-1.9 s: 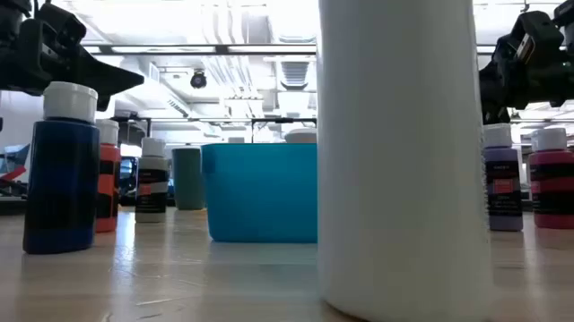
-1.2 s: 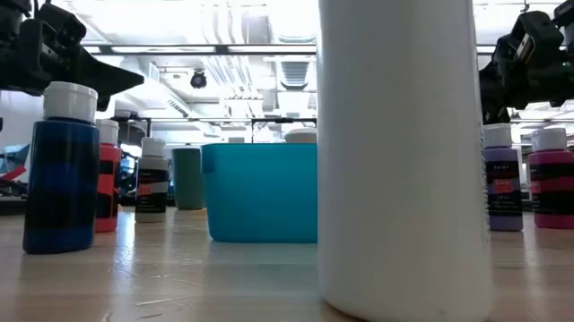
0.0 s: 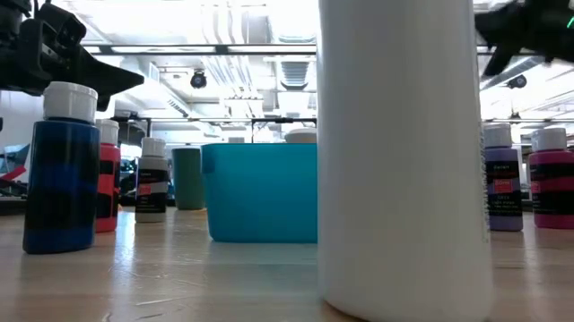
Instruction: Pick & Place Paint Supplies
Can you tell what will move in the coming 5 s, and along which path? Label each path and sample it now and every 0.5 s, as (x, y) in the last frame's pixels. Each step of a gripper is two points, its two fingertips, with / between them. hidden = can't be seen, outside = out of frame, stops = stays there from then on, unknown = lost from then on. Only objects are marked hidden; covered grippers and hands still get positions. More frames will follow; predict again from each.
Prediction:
robot's right gripper: (460, 16)/(460, 16) (449, 48)/(449, 48) (465, 78)/(465, 78) (449, 107)/(449, 107) (444, 147)/(443, 147) (436, 172)/(434, 172) (435, 190)/(434, 190) (439, 189)/(440, 189) (433, 187)/(434, 187) (437, 196)/(439, 196) (440, 205)/(442, 203)

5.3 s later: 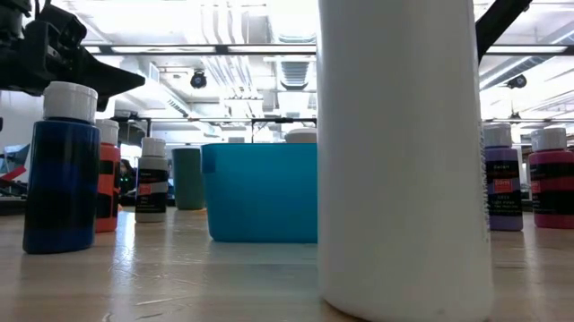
robot's left gripper: (146, 95)/(146, 94) (146, 95)/(145, 94) (146, 95)/(146, 94) (146, 95)/(146, 95) (146, 95)/(146, 95) (146, 95)/(146, 95) (146, 95)/(146, 95) (146, 95)/(146, 95) (147, 97)/(146, 97) (148, 103)/(148, 103) (149, 60)/(149, 59)
robot's right gripper: (437, 205)/(439, 203) (437, 211)/(439, 208) (438, 218)/(439, 216) (434, 219)/(436, 216) (435, 219)/(436, 217) (434, 218)/(434, 218) (432, 209)/(432, 209) (421, 164)/(421, 164) (412, 120)/(412, 120) (392, 101)/(392, 101) (362, 54)/(362, 54)

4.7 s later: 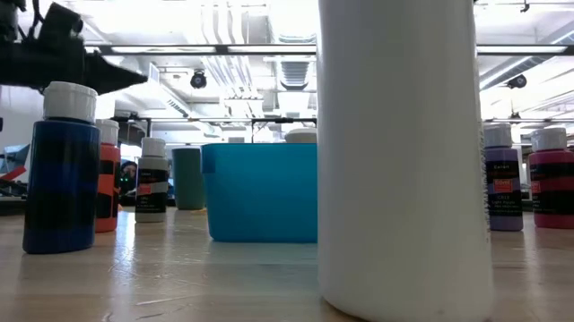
thin dark paintbrush: hidden (313, 44) (305, 47) (291, 19) (288, 9) (289, 8) (290, 9) (290, 10) (291, 12) (293, 15) (293, 17)
robot's left gripper: (150, 87)/(150, 87) (146, 31)/(145, 30) (146, 36)/(141, 8) (172, 15)/outside (216, 35)/(218, 5) (225, 1)/outside (244, 6)/outside (253, 4)/outside (263, 7)/outside outside (278, 5)/outside
robot's right gripper: (383, 78)/(383, 78) (349, 62)/(349, 62) (330, 72)/(330, 72) (309, 42)/(309, 42) (305, 33)/(305, 33) (310, 36)/(310, 36) (309, 35)/(309, 35) (311, 36)/(311, 36) (312, 37)/(312, 37) (313, 42)/(313, 42) (313, 45)/(313, 45)

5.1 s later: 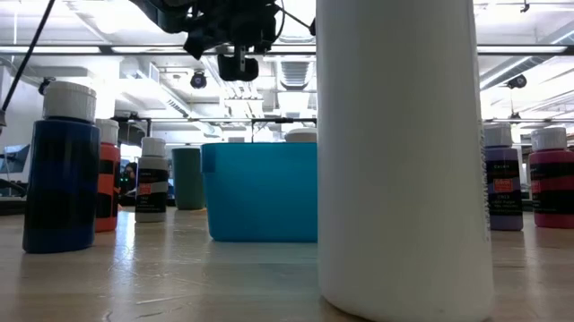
thin dark paintbrush: (293, 17) (286, 13) (280, 13) (279, 4) (279, 4) (282, 7) (288, 14) (267, 14) (230, 59) (207, 89) (193, 114)
robot's left gripper: (278, 6)/outside (282, 6)/outside (284, 13)/(284, 1) (287, 21)/(288, 10) (290, 19)/(290, 17) (290, 19)/(290, 18) (292, 13)/(292, 13) outside (231, 40)/(231, 40) (205, 71)/(205, 71) (195, 93)/(195, 93)
robot's right gripper: (311, 44)/(311, 44) (303, 41)/(303, 41) (293, 44)/(293, 44) (293, 39)/(293, 39) (293, 38)/(293, 38) (293, 38)/(293, 38) (309, 21)/(308, 9) (357, 22)/(361, 18) (391, 51)/(396, 49) (402, 60)/(406, 59) (403, 62)/(408, 61)

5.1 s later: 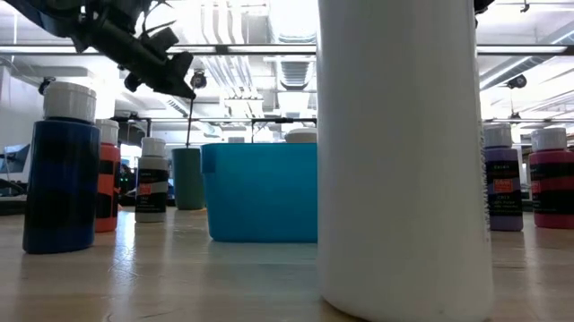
thin dark paintbrush: (190, 119) (191, 133) (192, 147) hidden hidden hidden hidden hidden hidden hidden hidden
robot's left gripper: (194, 96)/(194, 96) (192, 110)/(192, 110) (193, 126)/(193, 126) (196, 137)/(196, 137) (193, 143)/(193, 143) (190, 147)/(190, 147) (189, 148)/(191, 147) (194, 133)/(199, 131) (210, 76)/(213, 70) (206, 48)/(208, 40) (206, 53)/(207, 46)
robot's right gripper: (403, 64)/(409, 62) (402, 69)/(411, 67) (400, 71)/(407, 69) (400, 71)/(406, 70) (400, 72)/(407, 71) (399, 73)/(408, 70) (399, 73)/(408, 70) (400, 72)/(407, 70) (400, 70)/(405, 70) (425, 88)/(428, 87) (430, 130)/(425, 129)

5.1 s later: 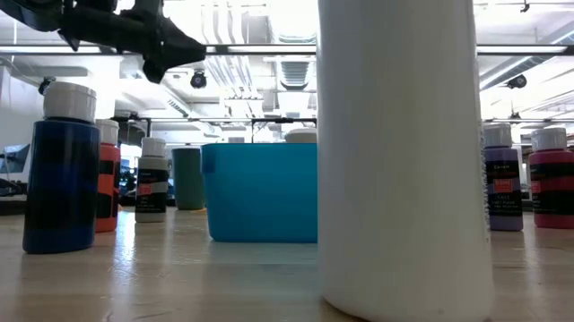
robot's left gripper: (205, 58)/(206, 51) (205, 61)/(206, 54) (206, 68)/(207, 62) (206, 70)/(208, 63) (205, 73)/(207, 66) (205, 75)/(206, 68) (205, 75)/(206, 68) (205, 75)/(206, 68) (205, 75)/(206, 69) (205, 75)/(206, 69) (205, 70)/(207, 61)
robot's right gripper: (431, 135)/(426, 134) (441, 160)/(437, 160) (443, 182)/(437, 180) (443, 197)/(438, 195) (440, 215)/(436, 212) (441, 216)/(438, 213) (439, 217)/(436, 216) (441, 222)/(439, 220) (441, 222)/(440, 221) (441, 216)/(441, 216) (421, 138)/(421, 138)

